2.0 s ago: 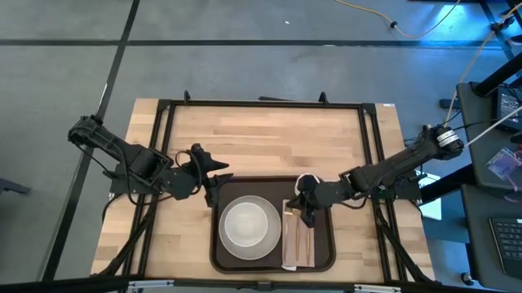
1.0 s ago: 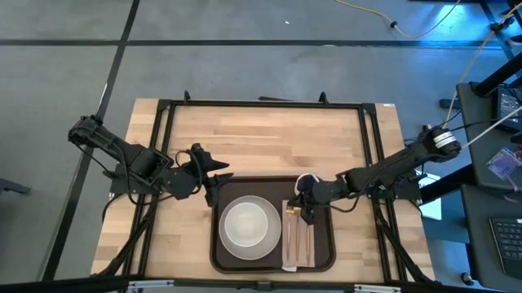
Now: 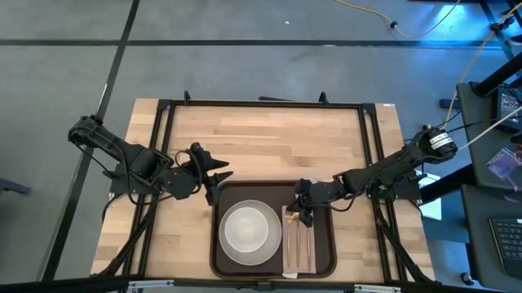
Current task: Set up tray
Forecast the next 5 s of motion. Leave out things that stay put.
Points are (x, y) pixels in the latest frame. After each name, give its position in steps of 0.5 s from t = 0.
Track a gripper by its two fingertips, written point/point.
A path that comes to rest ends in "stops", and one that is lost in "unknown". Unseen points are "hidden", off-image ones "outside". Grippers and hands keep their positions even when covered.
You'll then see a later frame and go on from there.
robot's right gripper: (287, 210)/(287, 210) (289, 211)/(289, 211) (288, 209)/(288, 209) (287, 210)/(287, 209) (287, 211)/(287, 209) (287, 212)/(287, 209) (287, 212)/(287, 208) (287, 212)/(286, 208) (287, 212)/(286, 206) (284, 212)/(284, 205) (274, 227)/(273, 219)

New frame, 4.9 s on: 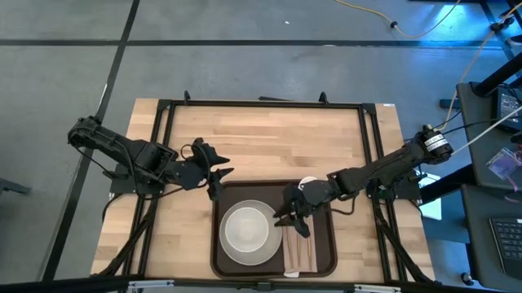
robot's right gripper: (275, 224)/(274, 217) (296, 212)/(302, 207) (279, 240)/(285, 237) (283, 237)/(286, 235) (282, 238)/(290, 235) (286, 235)/(294, 232) (285, 234)/(292, 231) (285, 234)/(288, 233) stops

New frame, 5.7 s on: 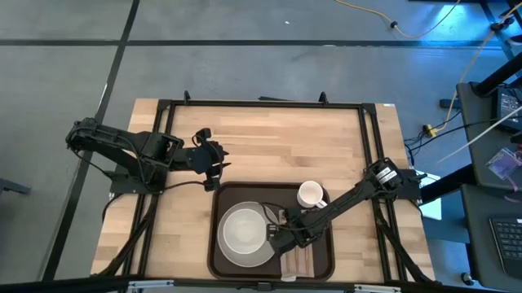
robot's left gripper: (229, 155)/(230, 163) (229, 155)/(230, 163) (214, 139)/(218, 146) (205, 135)/(208, 142) (194, 123)/(198, 129) stops
robot's right gripper: (283, 236)/(288, 237) (284, 234)/(291, 234) (266, 227)/(271, 221) (296, 192)/(295, 189) (333, 156)/(333, 153) (331, 154)/(330, 152) (332, 150)/(331, 148) (335, 146)/(335, 144) stops

